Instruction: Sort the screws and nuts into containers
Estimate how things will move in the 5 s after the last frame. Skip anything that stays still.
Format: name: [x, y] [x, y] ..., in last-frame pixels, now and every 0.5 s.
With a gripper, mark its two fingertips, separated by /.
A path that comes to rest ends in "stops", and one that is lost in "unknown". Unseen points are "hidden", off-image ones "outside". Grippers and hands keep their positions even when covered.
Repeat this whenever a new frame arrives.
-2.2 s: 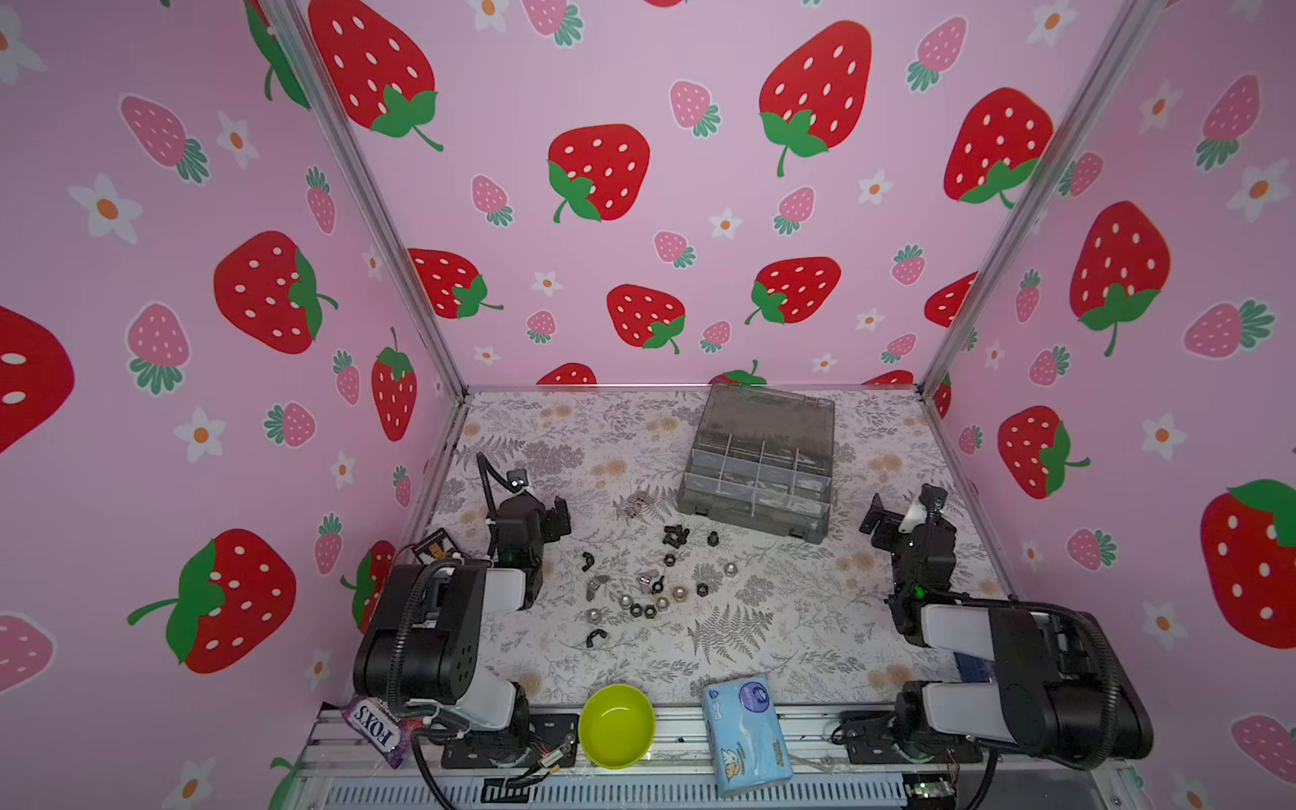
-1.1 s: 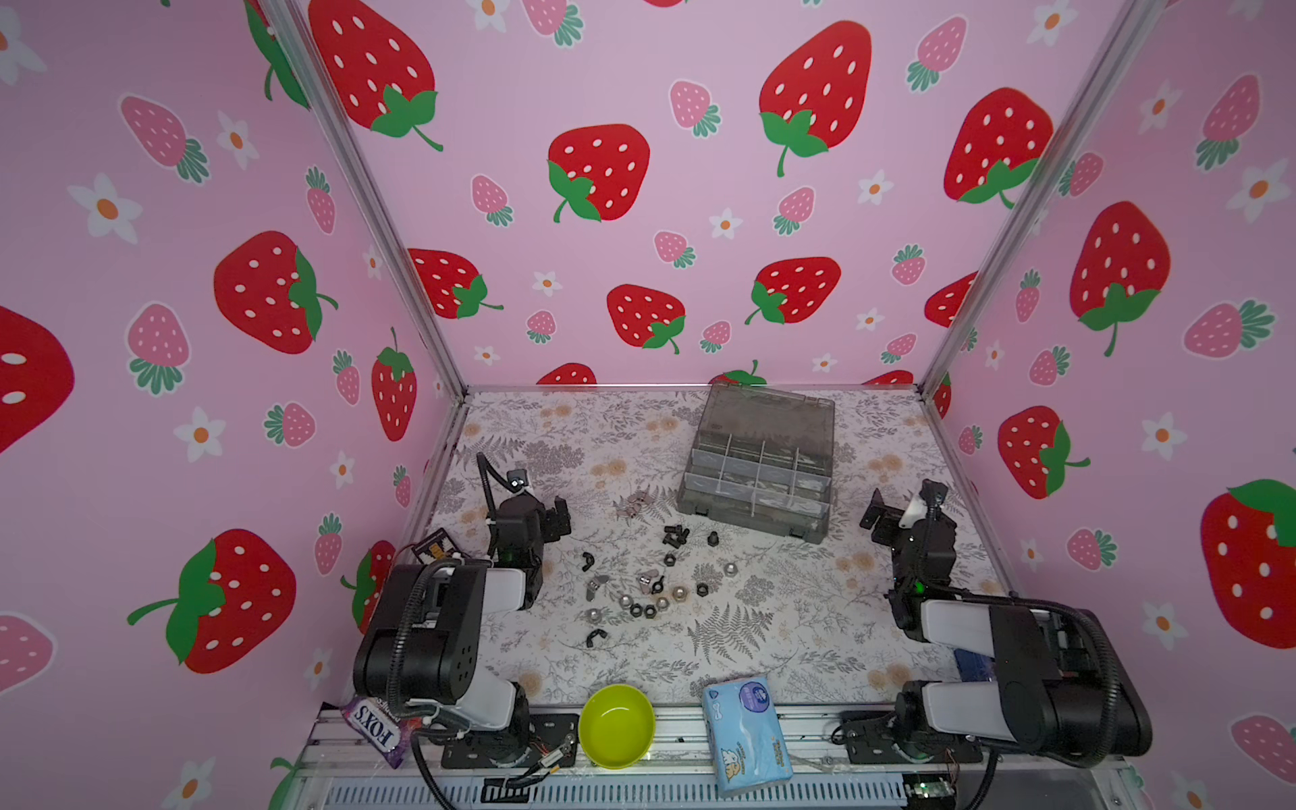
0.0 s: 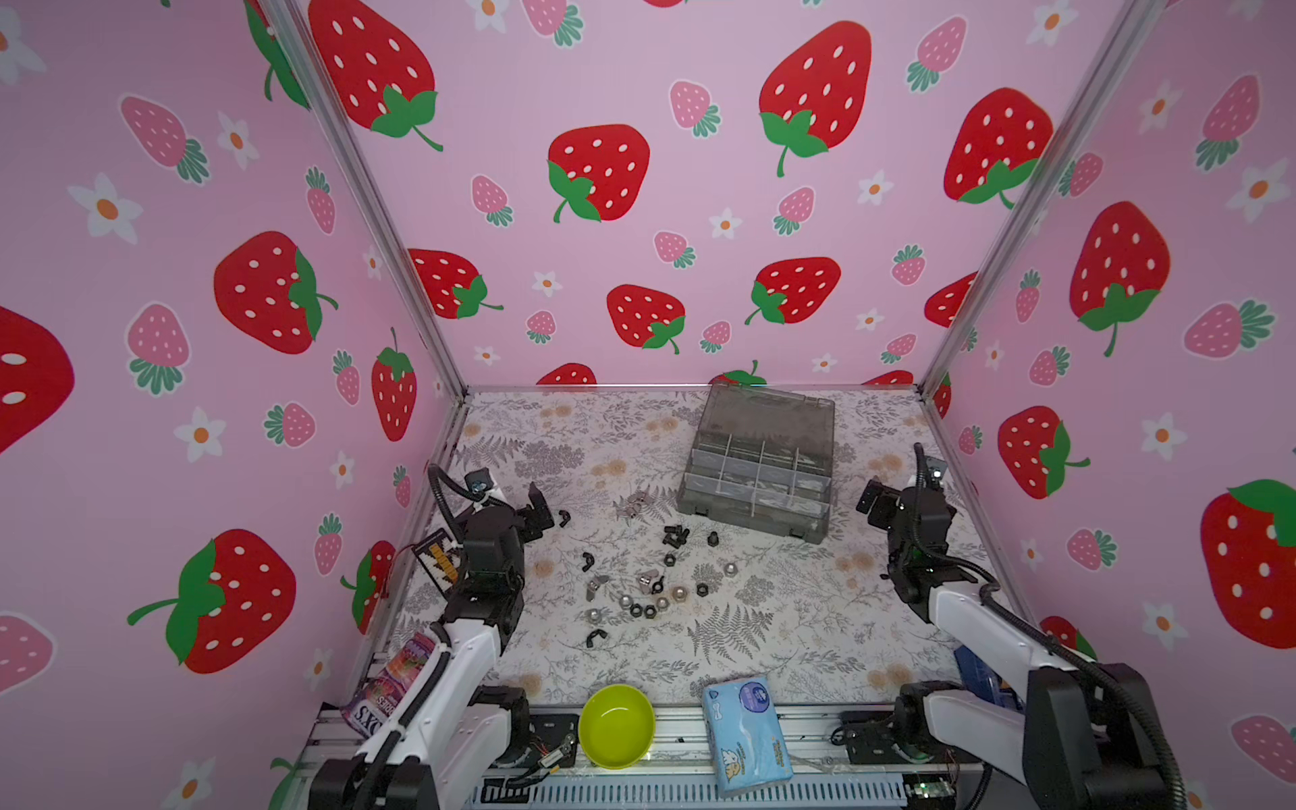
robot's left gripper: [480, 499]/[532, 484] [473, 535]/[520, 507] [485, 546]/[528, 516] [485, 552]/[528, 521] [486, 553]/[530, 522] [486, 552]/[530, 521] [486, 552]/[529, 521] [491, 548]/[535, 520] [505, 550]/[548, 522] stops
robot's right gripper: [875, 478]/[924, 499] [819, 492]/[870, 509] [740, 521]/[791, 521] [693, 544]/[736, 536] [698, 535]/[722, 532] [703, 534]/[712, 533] [710, 534]/[715, 533] [771, 486]/[776, 487] [807, 501]/[812, 502] [802, 514]/[808, 515] [798, 511]/[816, 513]

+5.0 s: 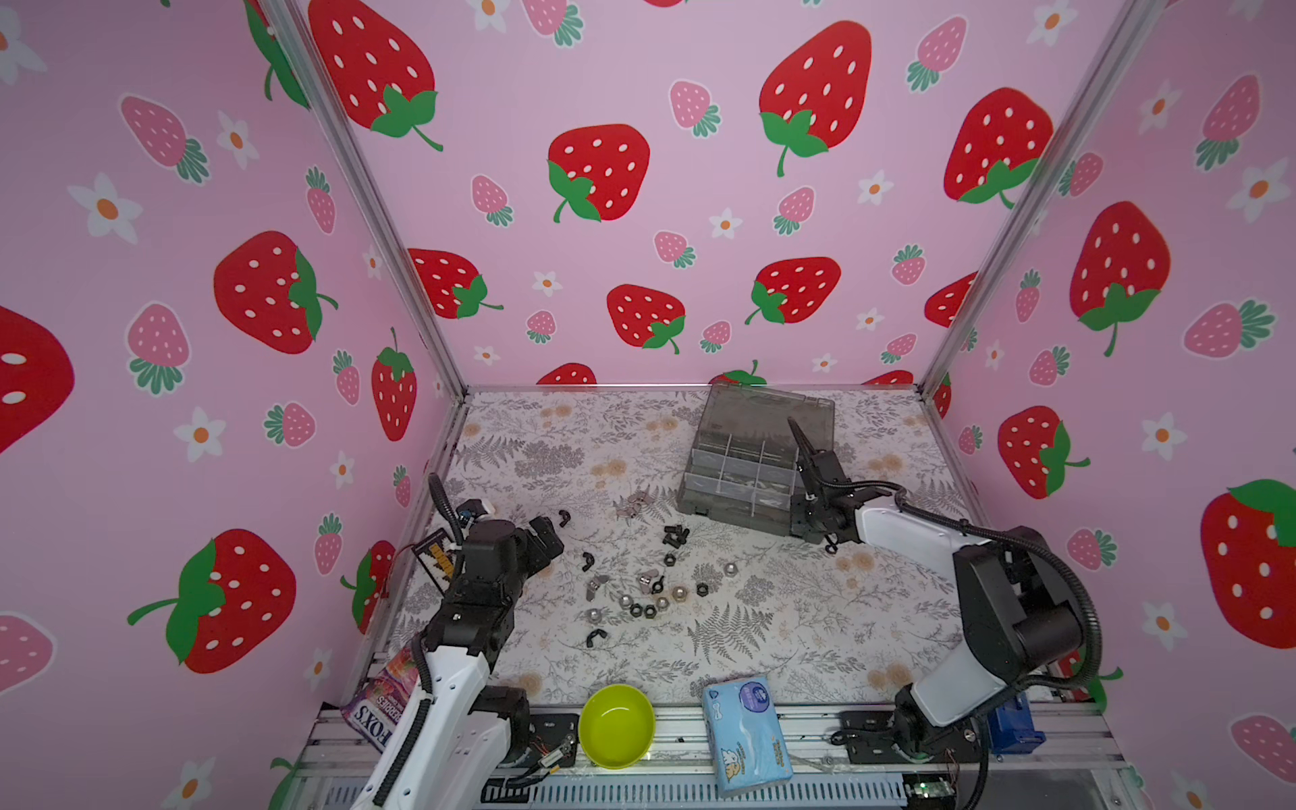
robot's right gripper: [798, 513]/[815, 515] [762, 502]/[783, 501] [689, 537]/[706, 531] [665, 540]/[678, 534] [665, 548]/[676, 542] [658, 542]/[665, 538] [659, 541]/[664, 539] [666, 536]/[670, 534] [715, 506]/[719, 505] [781, 499]/[786, 499] [778, 515]/[783, 515]

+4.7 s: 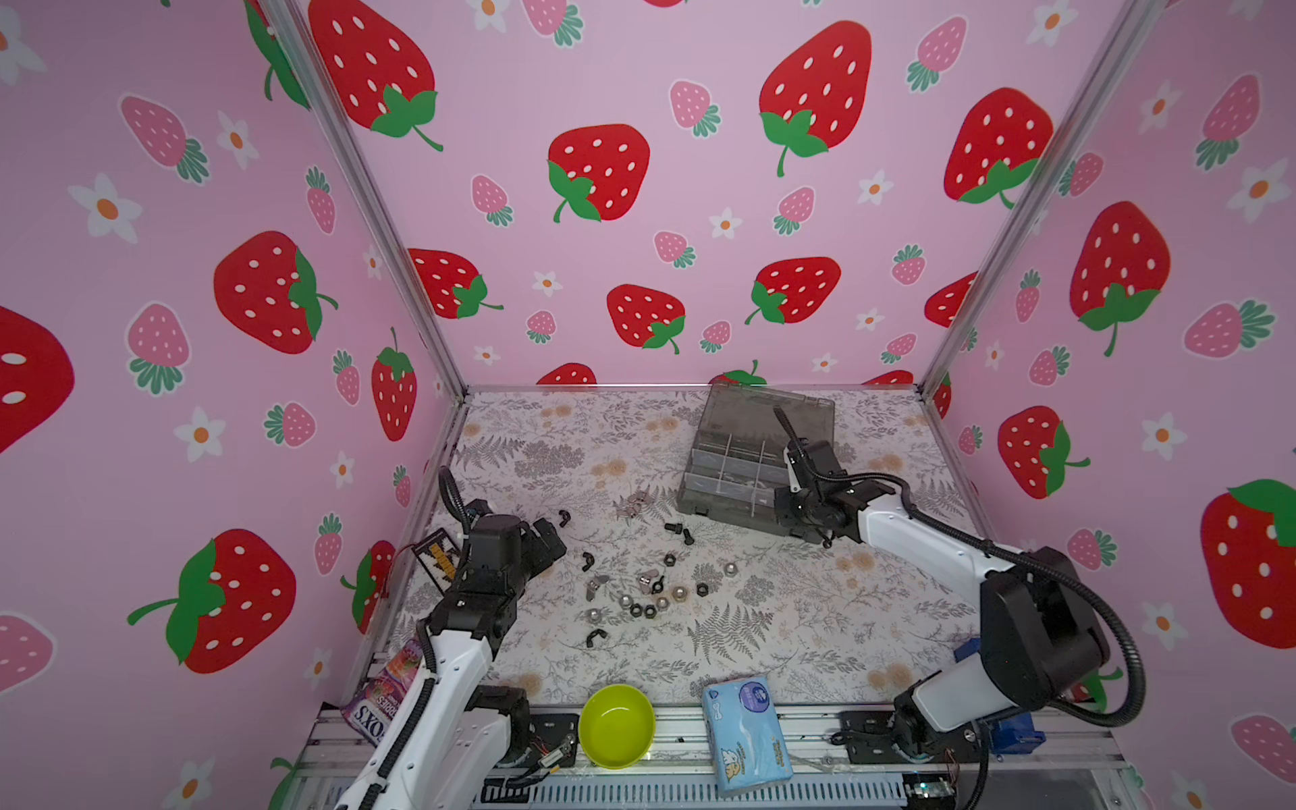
robot's right gripper: [781, 505]/[787, 505] [776, 511]/[781, 511] [774, 504]/[785, 504] [748, 501]/[763, 499] [691, 523]/[710, 516] [666, 526]/[685, 516] [665, 536]/[685, 524] [663, 535]/[679, 525] [662, 538]/[671, 532] [662, 538]/[671, 533] [669, 528]/[679, 523]

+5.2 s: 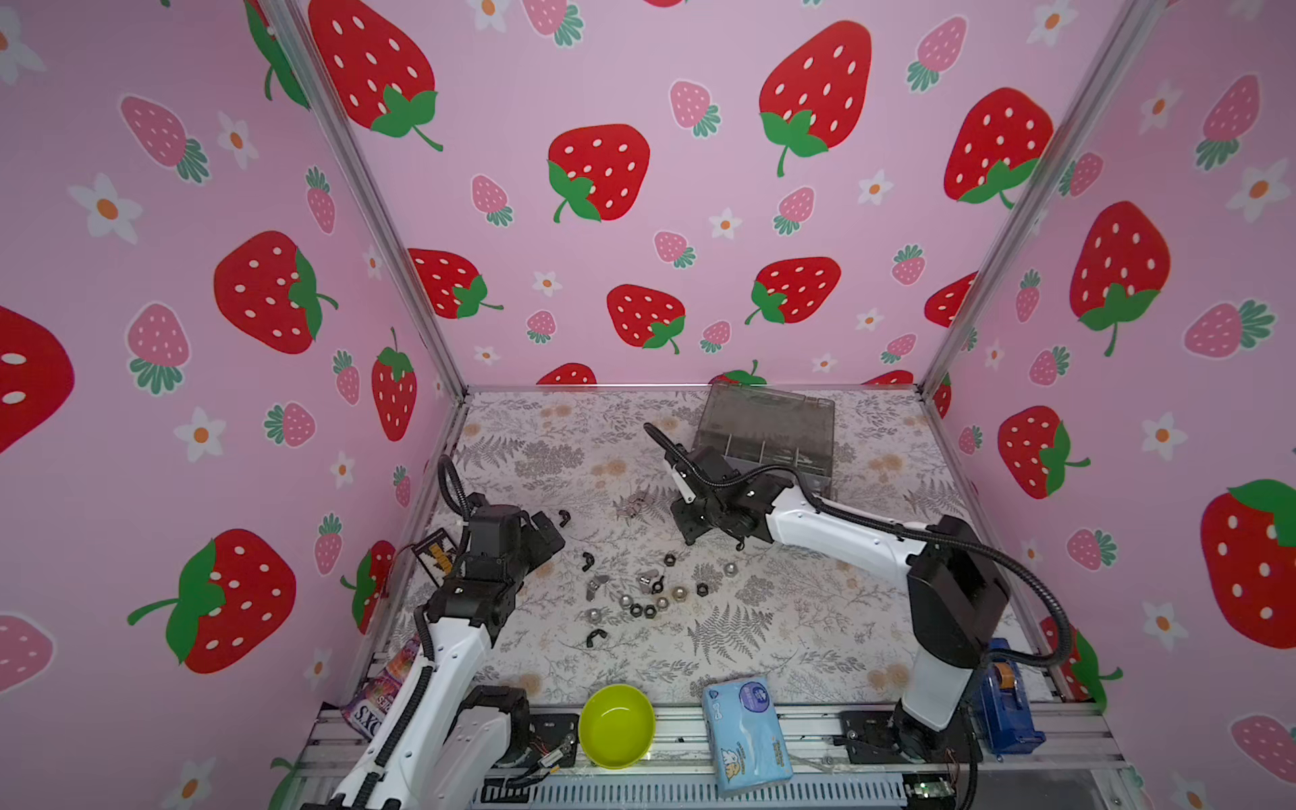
robot's right gripper: [677, 512]/[687, 507] [754, 499]/[765, 497] [782, 503]/[793, 502] [768, 512]/[778, 510] [760, 513]/[775, 510] [755, 497]/[774, 494] [706, 527]/[725, 520] [680, 542]/[700, 533] stops

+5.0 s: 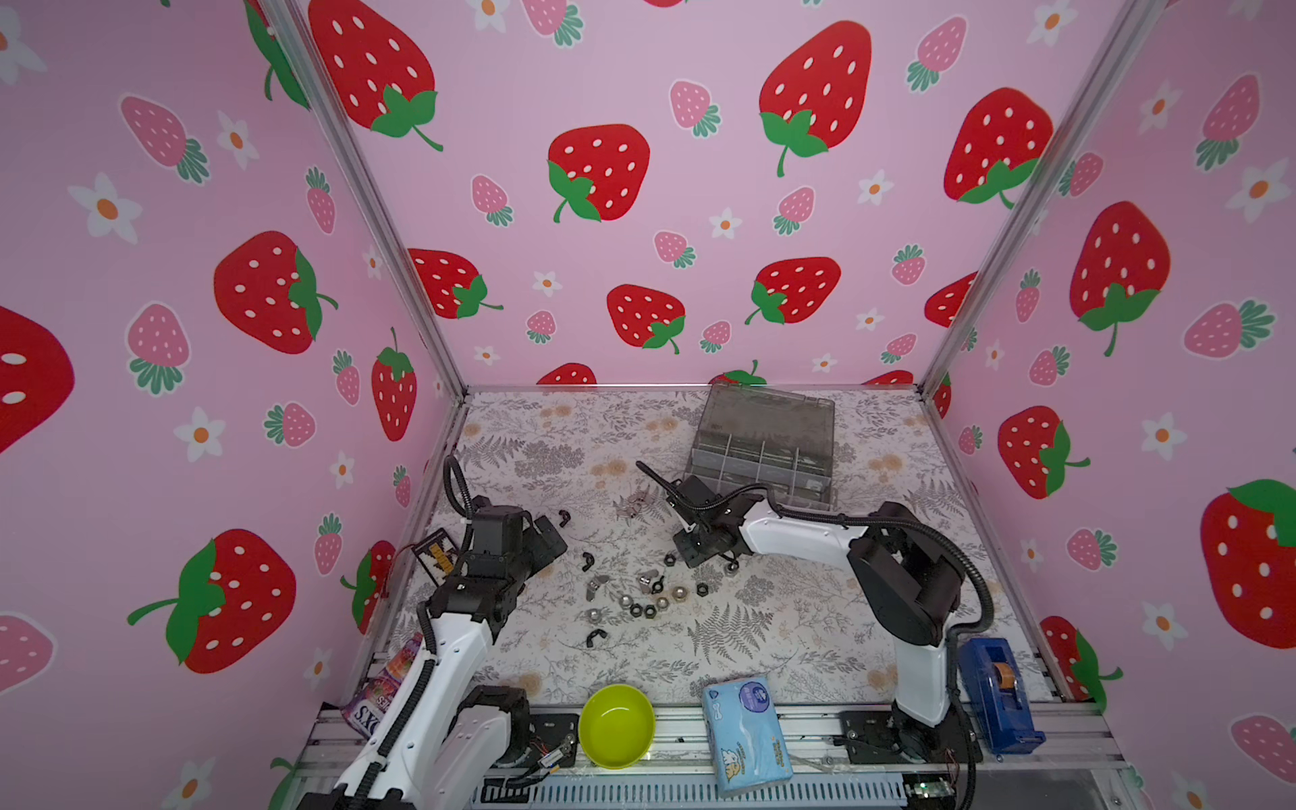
robot's left gripper: [510, 557]/[553, 528] [510, 556]/[552, 526] [510, 557]/[552, 527] [510, 557]/[553, 528] [510, 558]/[553, 528] [510, 558]/[553, 530] [529, 544]/[575, 524] [546, 530]/[580, 518] [560, 511]/[581, 505] stops
robot's right gripper: [688, 545]/[695, 542] [728, 501]/[737, 499] [769, 501]/[777, 500] [769, 512]/[777, 511] [767, 515]/[784, 513] [769, 504]/[800, 501] [778, 508]/[827, 508] [794, 512]/[844, 519] stops

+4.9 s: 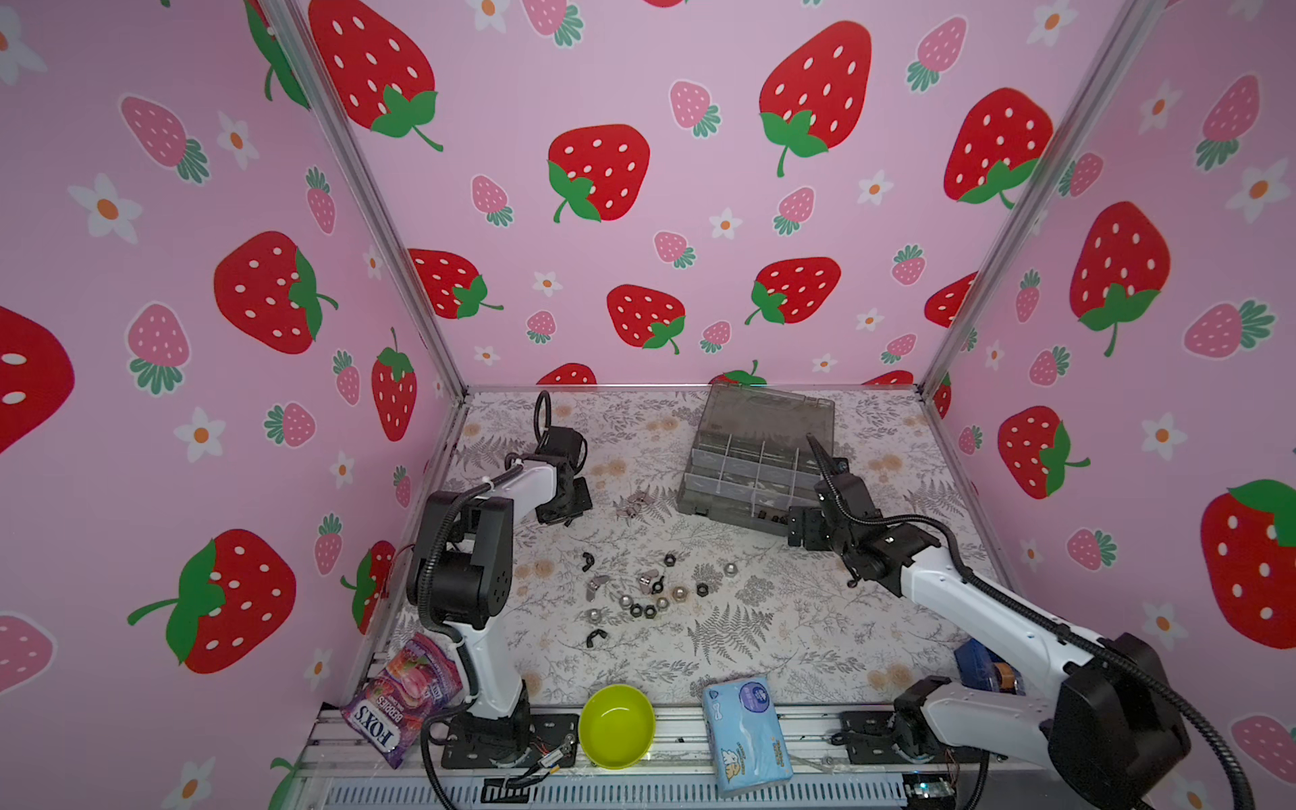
black wing nut: [565, 518] [567, 518] hidden hidden hidden hidden hidden hidden [707, 472] stops
robot's left gripper: [565, 511]/[572, 509] [567, 512]/[573, 510] [569, 514]/[571, 513] [590, 499]/[593, 498] [670, 462]/[673, 462] [702, 449]/[705, 448] [709, 453]/[711, 453] [705, 460]/[714, 460] [696, 445]/[710, 445] [610, 517]/[630, 515] [573, 544]/[589, 541]
robot's right gripper: [793, 515]/[843, 521] [795, 515]/[846, 521] [796, 511]/[847, 517] [803, 505]/[854, 514] [808, 503]/[859, 516] stops

